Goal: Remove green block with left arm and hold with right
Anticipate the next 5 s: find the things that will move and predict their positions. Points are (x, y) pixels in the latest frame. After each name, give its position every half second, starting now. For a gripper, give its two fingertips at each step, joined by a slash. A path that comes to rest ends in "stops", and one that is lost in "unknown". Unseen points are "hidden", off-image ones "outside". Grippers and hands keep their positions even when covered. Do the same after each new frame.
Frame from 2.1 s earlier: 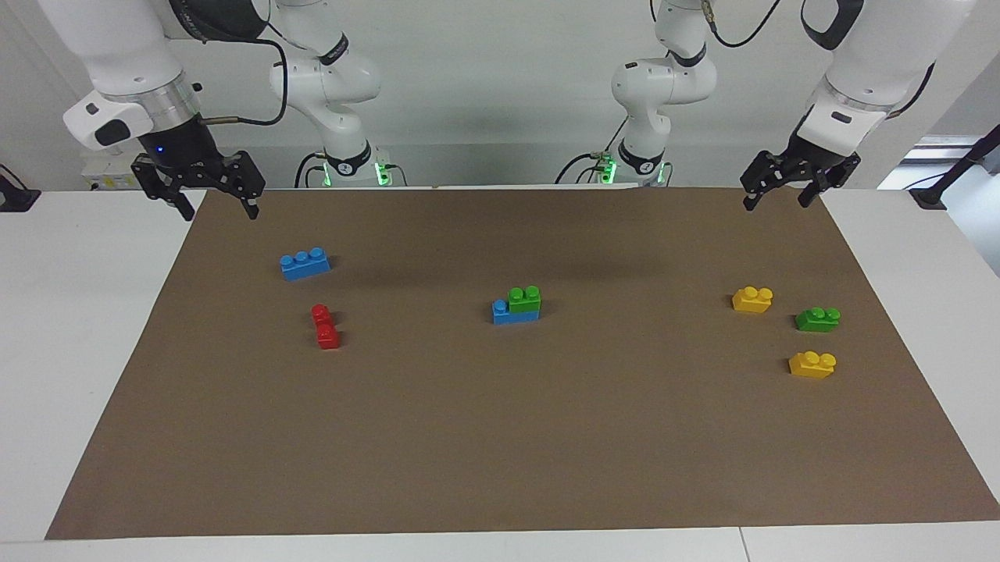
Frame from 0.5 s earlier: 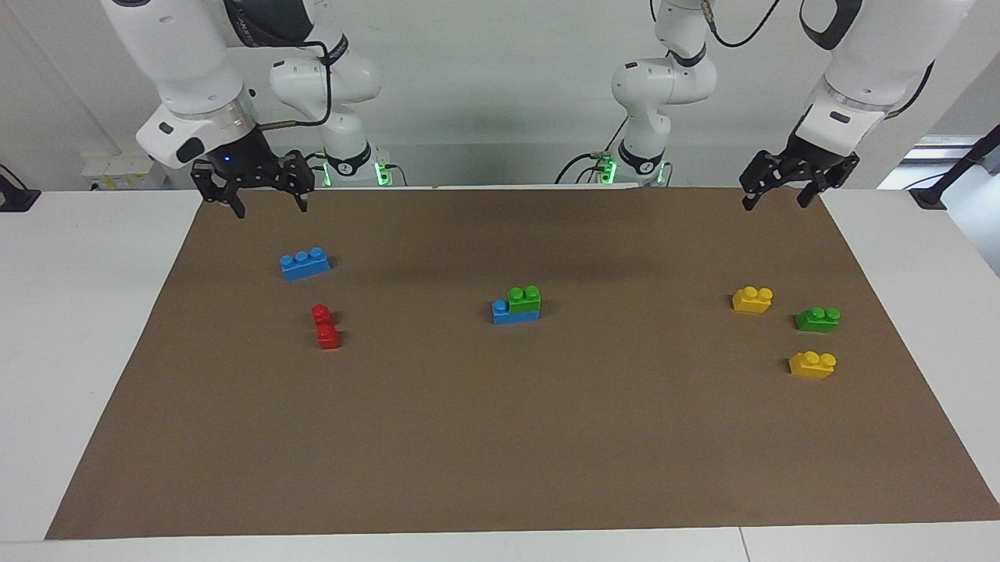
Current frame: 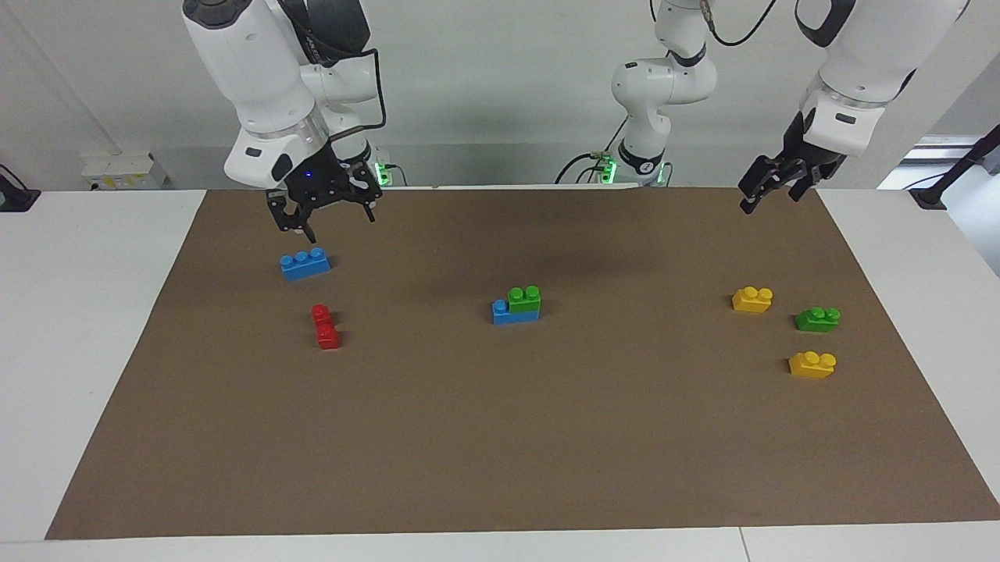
robot's left gripper: (749, 209)/(793, 197) (693, 210)/(729, 189) (668, 216)/(687, 185) (631, 218)/(633, 185) (591, 225)/(585, 194) (565, 252)/(555, 219) (548, 274)/(536, 240) (540, 288)/(528, 254) (539, 296)/(525, 262) stops
robot's right gripper: (315, 238)/(369, 219) (366, 285)/(407, 252) (421, 294)/(446, 256) (484, 304)/(489, 268) (480, 316)/(476, 282) (501, 326)/(496, 294) (506, 321)/(499, 289) (504, 321)/(497, 290) (504, 325)/(498, 294) (503, 327)/(497, 299) (504, 320)/(502, 308)

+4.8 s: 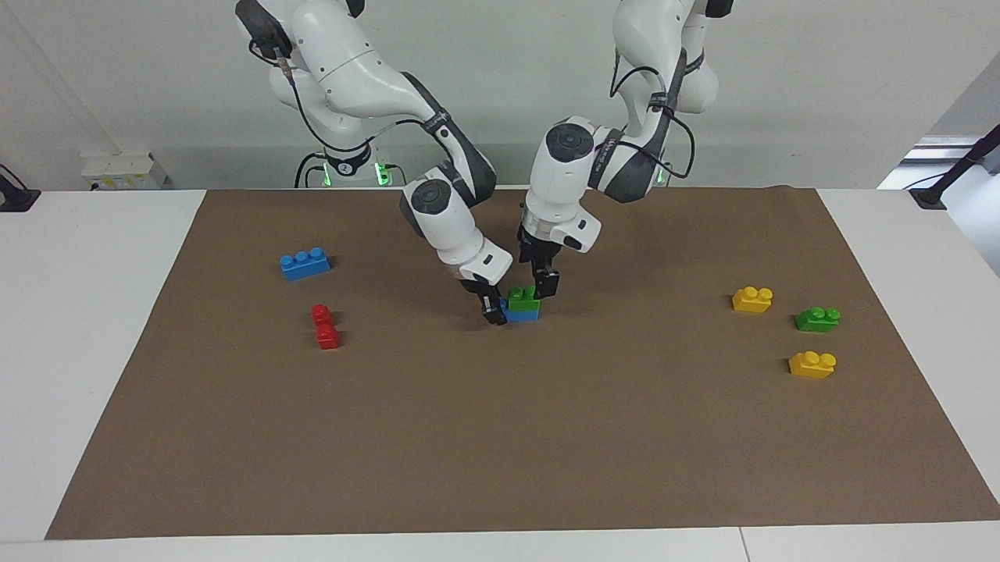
green block: (525, 298) (525, 292) (525, 292) (525, 292) (525, 292) (524, 289) (531, 278) (578, 281) (637, 292) (684, 296) (707, 303)
long blue block: (516, 311) (517, 306) (517, 306) (517, 306) (519, 306) (519, 305) (519, 304) (519, 304) (517, 307) (506, 308) (464, 299)
robot's left gripper: (538, 299)/(524, 265) (529, 298)/(516, 265) (518, 292)/(506, 259) (522, 296)/(508, 263) (533, 307)/(519, 278) (530, 303)/(524, 290) (536, 289)/(530, 277) (582, 291)/(576, 278) (649, 307)/(645, 293) (693, 310)/(691, 296) (721, 314)/(720, 301)
robot's right gripper: (504, 324)/(500, 304) (504, 320)/(502, 309) (505, 321)/(503, 309) (505, 321)/(503, 309) (506, 320)/(504, 309) (507, 320)/(504, 309) (507, 320)/(504, 309) (507, 320)/(504, 309) (505, 322)/(503, 310) (496, 325)/(494, 312) (458, 306)/(458, 291)

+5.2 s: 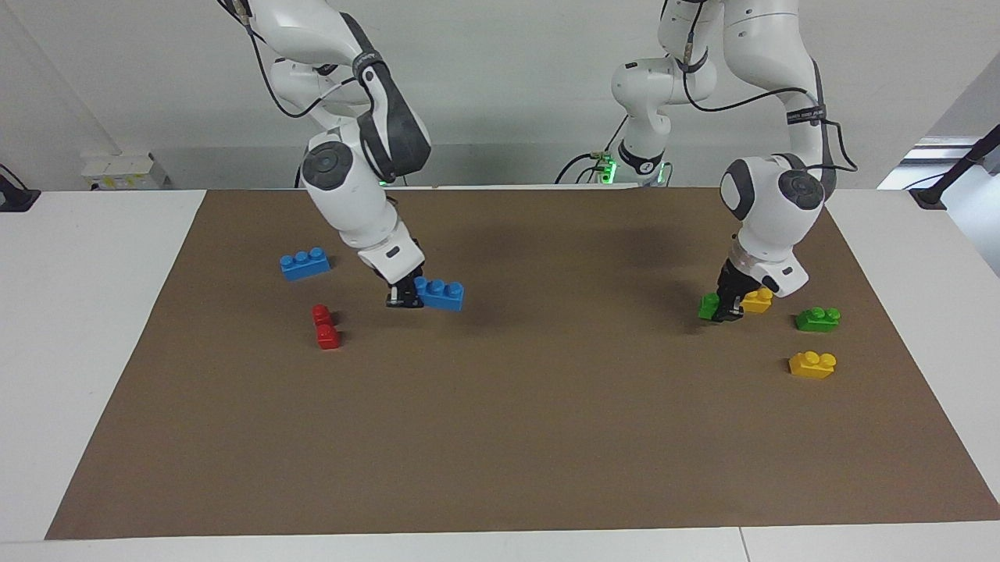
green block: (712, 308) (713, 317) (716, 322) stops
long blue block: (439, 293) (378, 308) (320, 320) (282, 325) (268, 327) (272, 325) (279, 324) (283, 325) stops
robot's left gripper: (719, 321)/(718, 308) (718, 331)/(718, 319) (723, 338)/(723, 325) (722, 340)/(725, 328) (720, 343)/(725, 326) (720, 346)/(729, 316) (729, 335)/(738, 304) (731, 323)/(741, 292) (740, 309)/(751, 277) (750, 295)/(760, 263) (754, 280)/(764, 250)
robot's right gripper: (422, 306)/(425, 291) (362, 317)/(369, 302) (302, 324)/(314, 310) (265, 324)/(279, 312) (258, 322)/(273, 313) (266, 317)/(282, 310) (272, 315)/(288, 309) (278, 317)/(293, 311) (279, 317)/(297, 310) (261, 320)/(302, 303) (247, 311)/(291, 294)

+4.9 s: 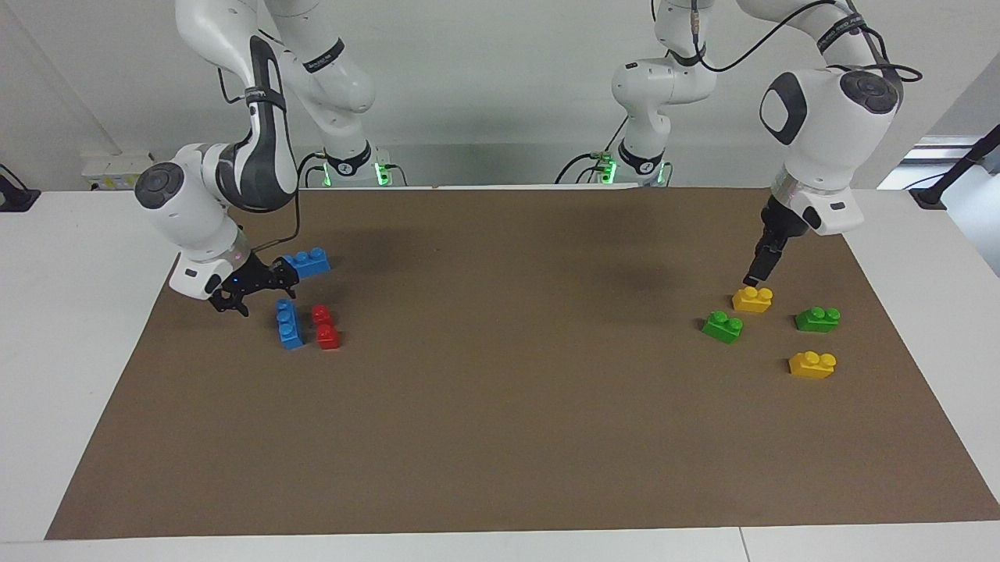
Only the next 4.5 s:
robot's left gripper: (753, 283)/(763, 252) (758, 275)/(768, 244) (763, 264)/(774, 235) (764, 247)/(782, 221) (772, 226)/(805, 204) (773, 219)/(813, 199) (777, 192)/(828, 180) (760, 182)/(812, 175) (756, 182)/(807, 176) (755, 192)/(805, 186)
robot's right gripper: (249, 313)/(292, 296) (235, 293)/(282, 276) (236, 267)/(285, 250) (226, 239)/(281, 225) (258, 214)/(315, 205) (247, 206)/(304, 202) (242, 209)/(300, 205) (232, 214)/(290, 211) (221, 216)/(278, 214) (221, 216)/(279, 214)

